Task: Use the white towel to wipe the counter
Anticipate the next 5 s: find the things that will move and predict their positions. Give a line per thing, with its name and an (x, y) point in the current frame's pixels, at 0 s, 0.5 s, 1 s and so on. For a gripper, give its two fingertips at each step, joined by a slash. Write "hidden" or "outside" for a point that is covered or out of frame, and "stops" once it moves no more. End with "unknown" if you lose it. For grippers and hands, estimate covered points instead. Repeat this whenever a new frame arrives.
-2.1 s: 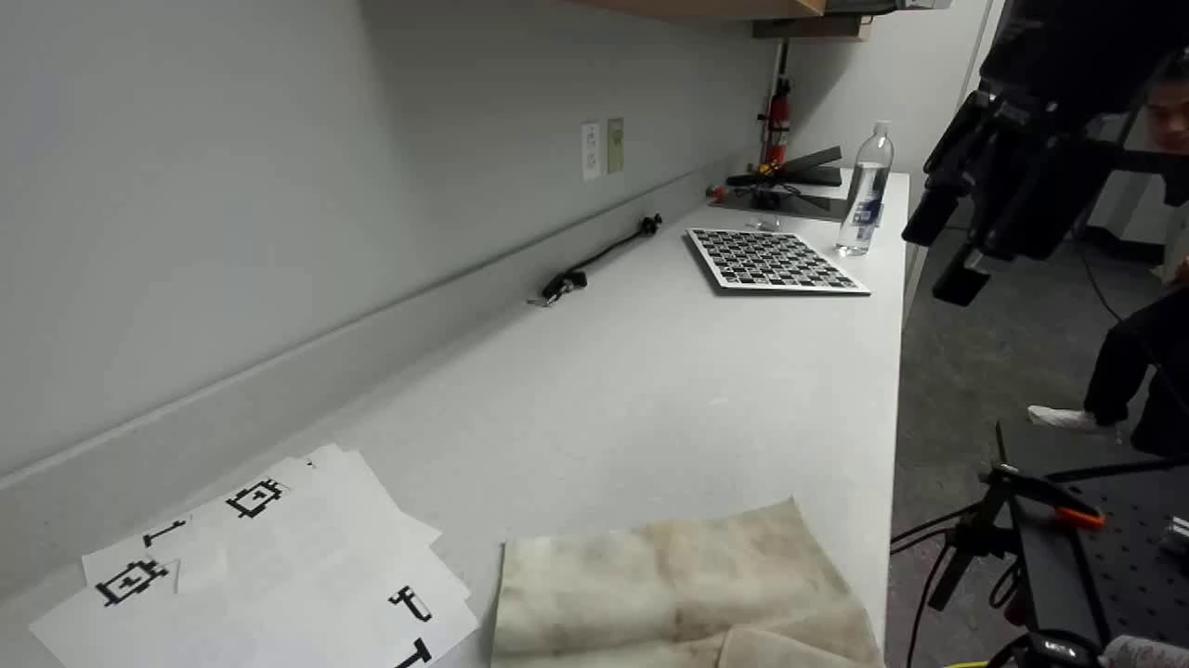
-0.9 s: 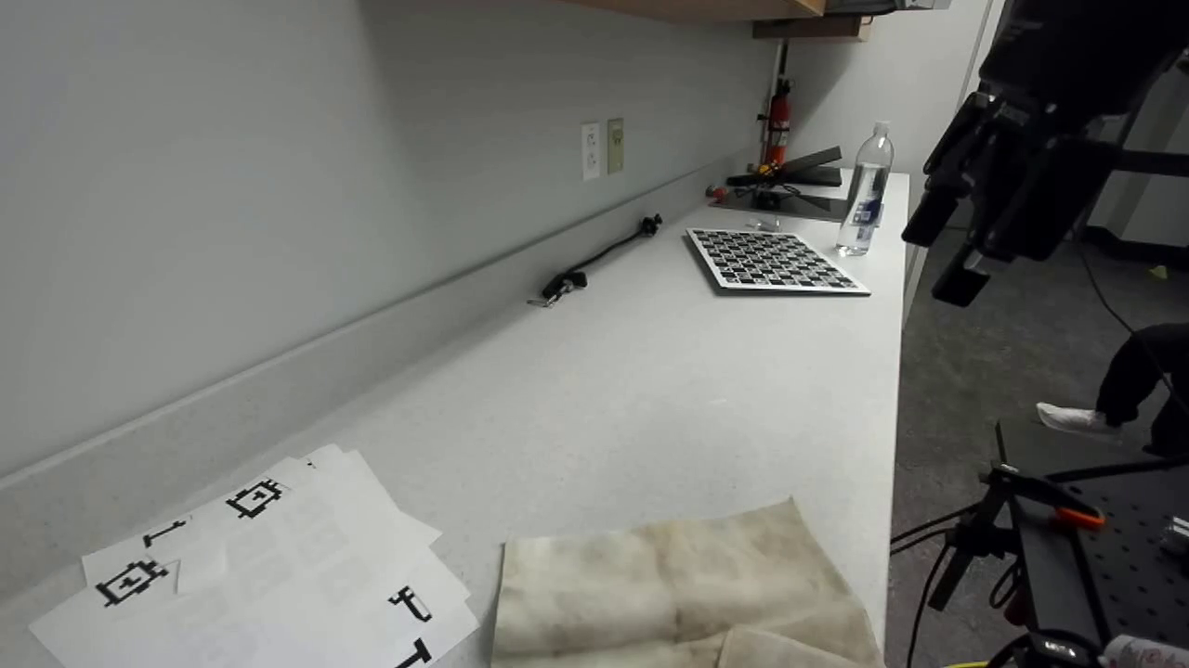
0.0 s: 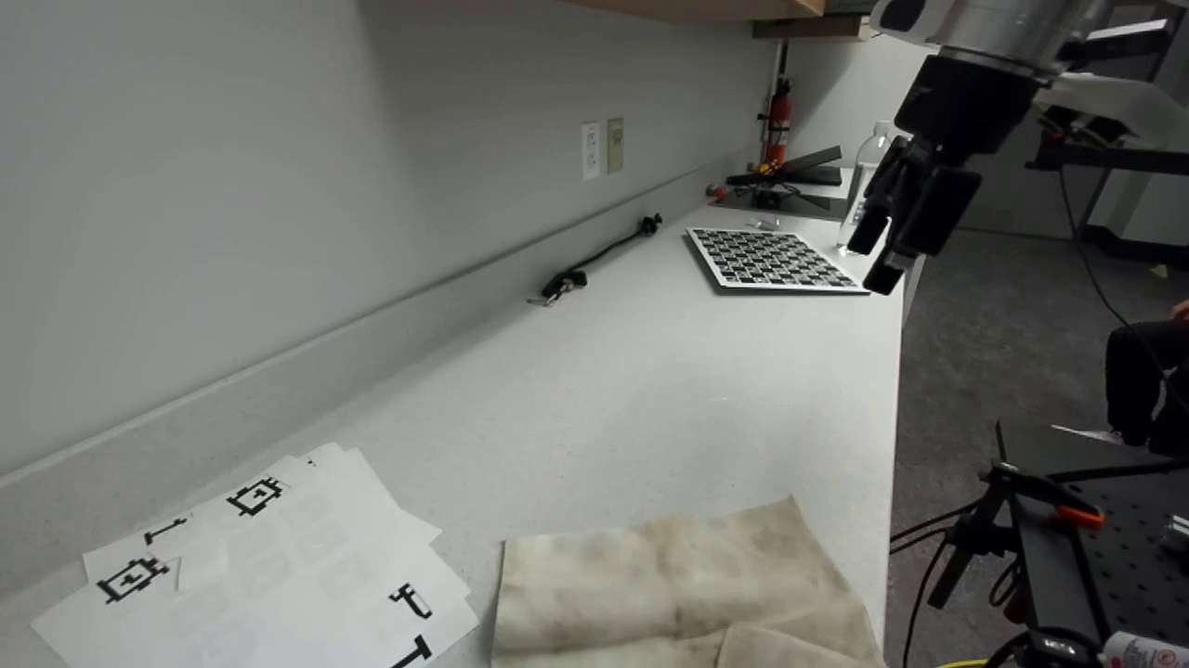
gripper: (858, 250)/(875, 288) (833, 273)/(843, 304) (831, 271)/(841, 303) (817, 290)/(834, 326) (787, 364)/(830, 414) (759, 444)/(819, 508) (753, 446)/(811, 511) (740, 475)/(812, 552) (682, 531)/(756, 628) (650, 572)/outside (643, 590)/(675, 646)

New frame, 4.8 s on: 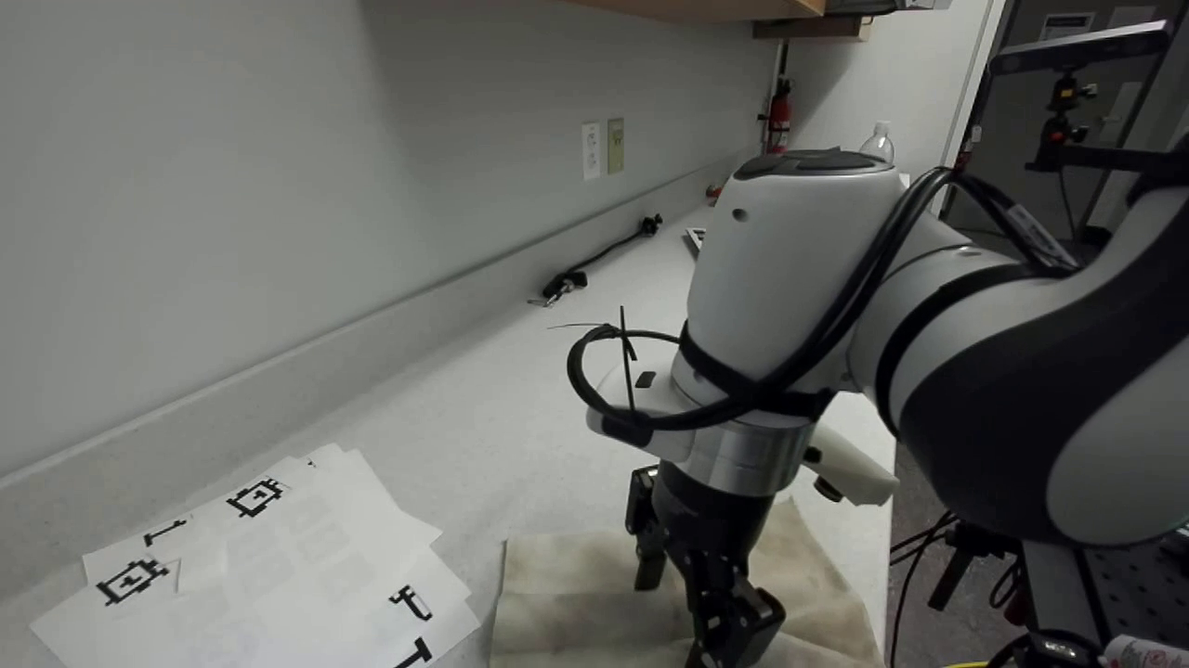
stained white towel: (680, 605) (646, 601) (623, 570) (626, 486) (648, 429) (659, 405) (660, 403) (660, 403) (661, 403) (661, 401) (668, 396)
gripper: (646, 589)/(695, 666) (644, 588)/(655, 608) (642, 545)/(644, 549) (646, 449)/(648, 453) (669, 384)/(670, 387) stops

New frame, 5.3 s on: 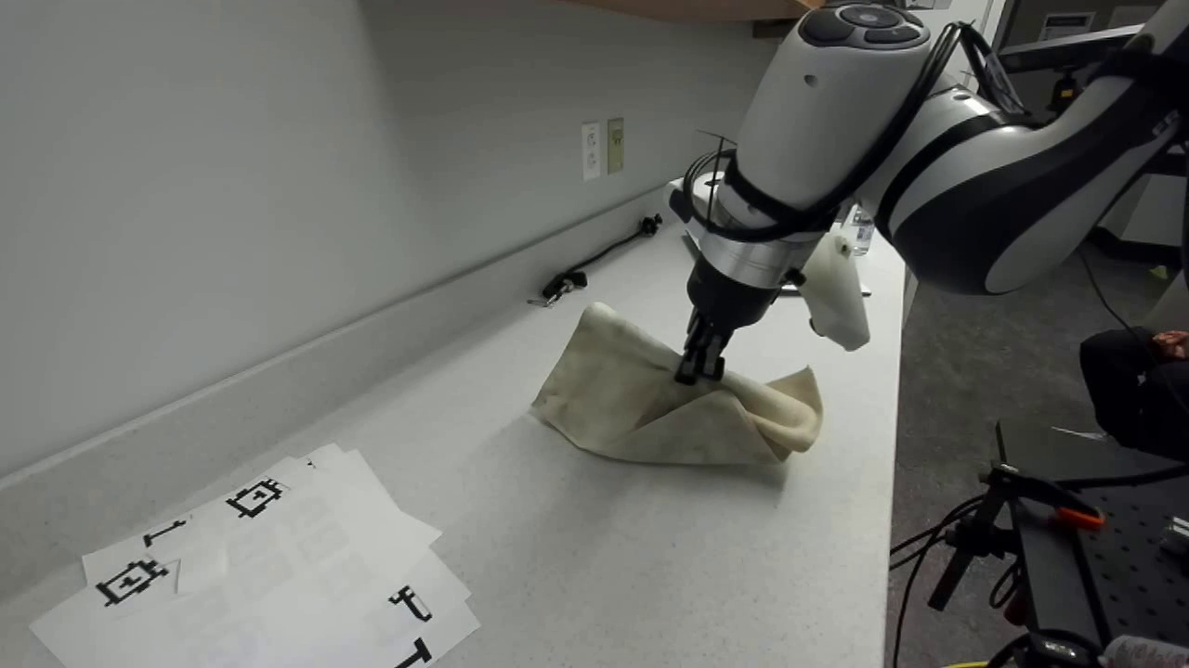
stained white towel: (672, 393) (680, 384) (687, 379) (687, 379) (687, 379) (689, 379) (709, 373) (732, 362) stops
gripper: (682, 377)/(682, 380) (687, 368)/(687, 371) (694, 360)/(693, 363) (693, 361)/(693, 364) (693, 361)/(693, 364) (693, 361)/(693, 364) (716, 356)/(715, 359) (744, 337)/(743, 340) stops

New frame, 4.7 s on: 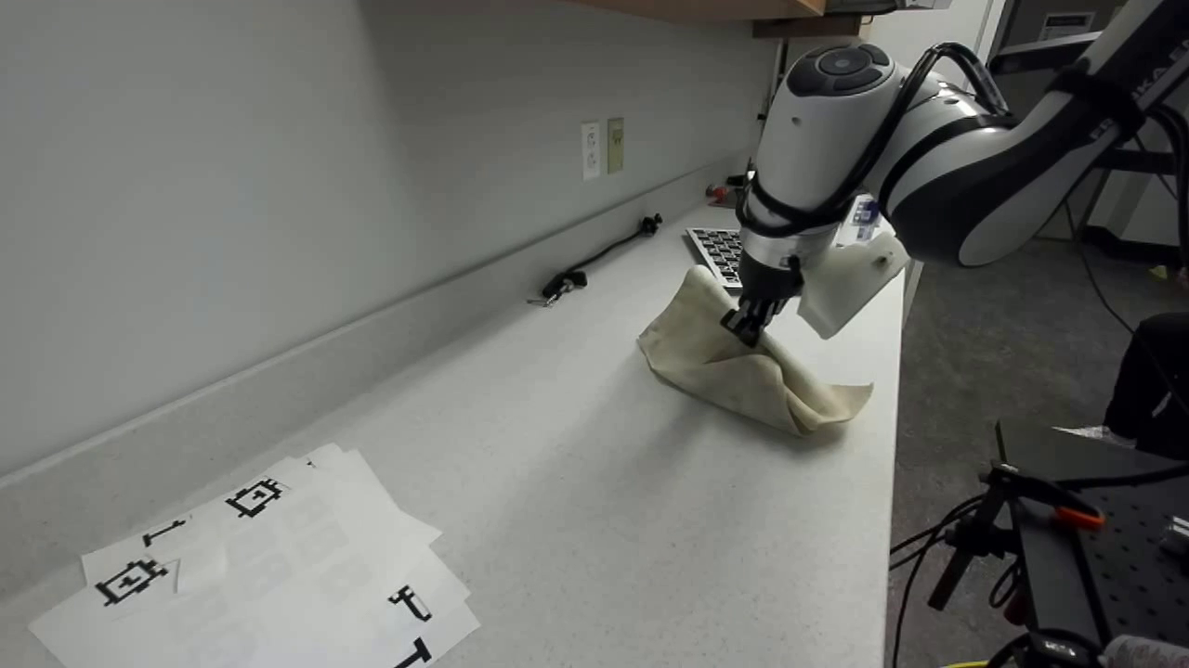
stained white towel: (743, 362) (738, 354) (733, 347) (729, 341) (724, 343) (721, 345) (723, 353) (730, 372) (736, 392) (719, 394) (694, 390)
gripper: (749, 340)/(747, 341) (749, 340)/(747, 341) (740, 326)/(738, 328) (735, 320)/(733, 322) (735, 322)/(733, 323) (735, 322)/(733, 323) (735, 322)/(733, 324) (736, 326)/(734, 327) (743, 371)/(741, 373) (728, 381)/(726, 383) (705, 378)/(702, 380)

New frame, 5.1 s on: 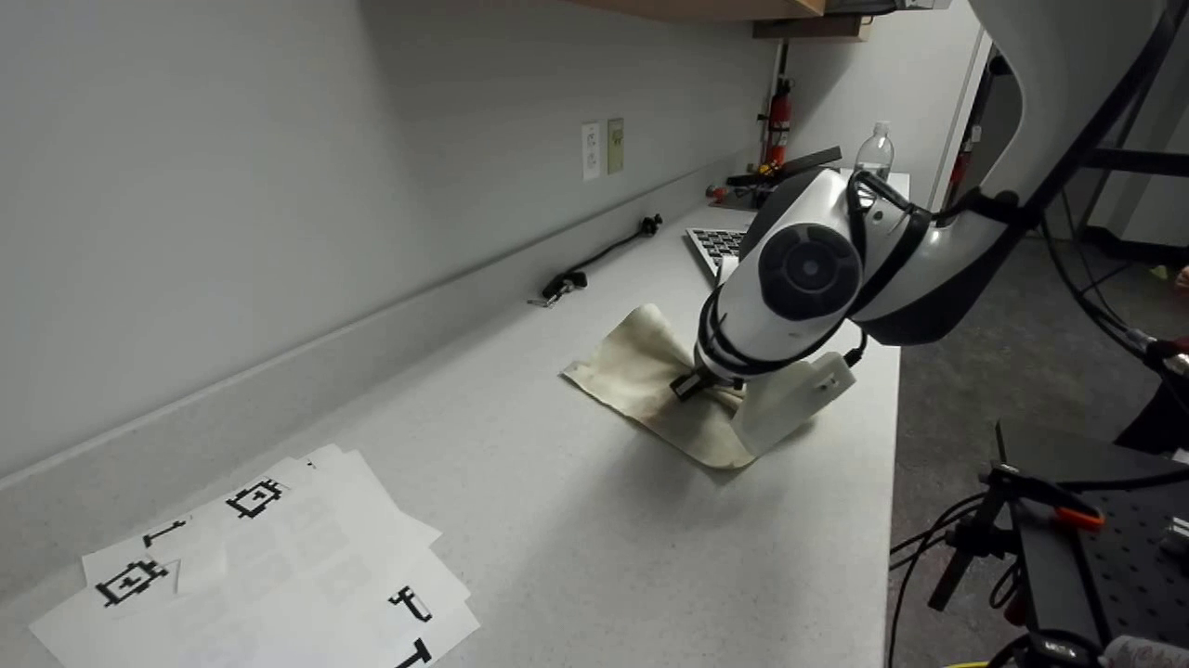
stained white towel: (691, 390) (689, 388) (687, 386) (678, 428) (669, 469) (679, 556) (711, 612) (710, 609) (703, 595) (692, 587) (686, 578)
gripper: (701, 380)/(699, 382) (685, 394)/(682, 396) (698, 378)/(695, 379) (703, 374)/(701, 375) (680, 421)/(678, 423) (691, 512)/(689, 515) (718, 591)/(717, 596) (716, 586)/(716, 591) (709, 558)/(709, 562) (696, 525)/(694, 552) (689, 447)/(680, 513)

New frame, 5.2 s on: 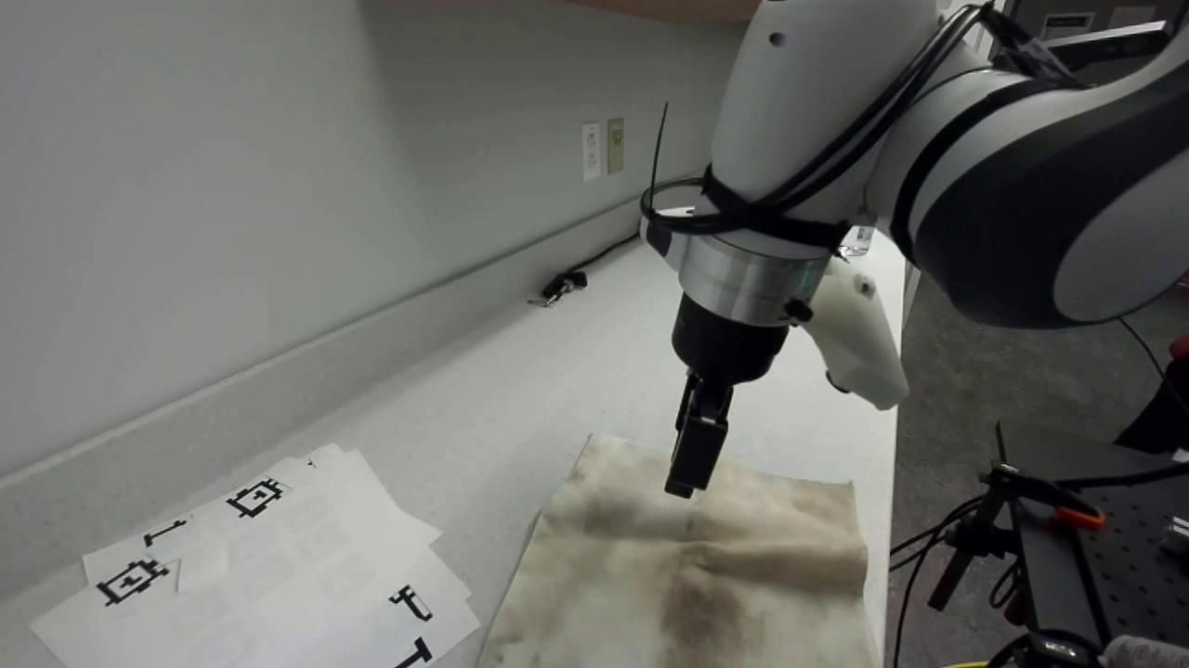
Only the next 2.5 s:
gripper: (689, 416)/(677, 489) (722, 361)/(710, 426) (758, 306)/(744, 361) (782, 282)/(764, 332) stops

